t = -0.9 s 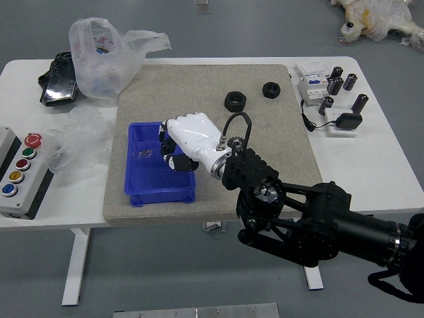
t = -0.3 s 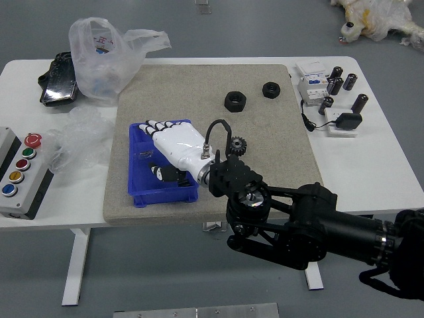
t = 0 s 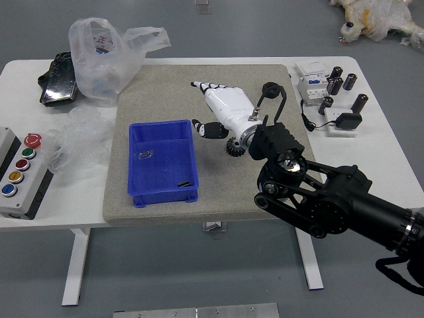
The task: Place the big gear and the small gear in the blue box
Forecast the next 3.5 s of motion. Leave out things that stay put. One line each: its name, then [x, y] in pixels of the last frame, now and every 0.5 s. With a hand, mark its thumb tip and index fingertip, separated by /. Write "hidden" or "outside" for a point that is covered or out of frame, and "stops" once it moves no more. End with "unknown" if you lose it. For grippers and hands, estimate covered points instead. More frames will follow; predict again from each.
big black gear: [237, 146] [237, 146] [237, 146] [228, 130] [183, 142] [155, 162] [164, 168] [170, 169]
white and black robot hand: [193, 121]/[192, 84] [229, 150]/[231, 113] [222, 161]/[231, 131] [219, 143]/[223, 118] [179, 155]/[176, 129] [157, 171]/[148, 133] [178, 147]/[176, 108] [247, 107]/[231, 81]

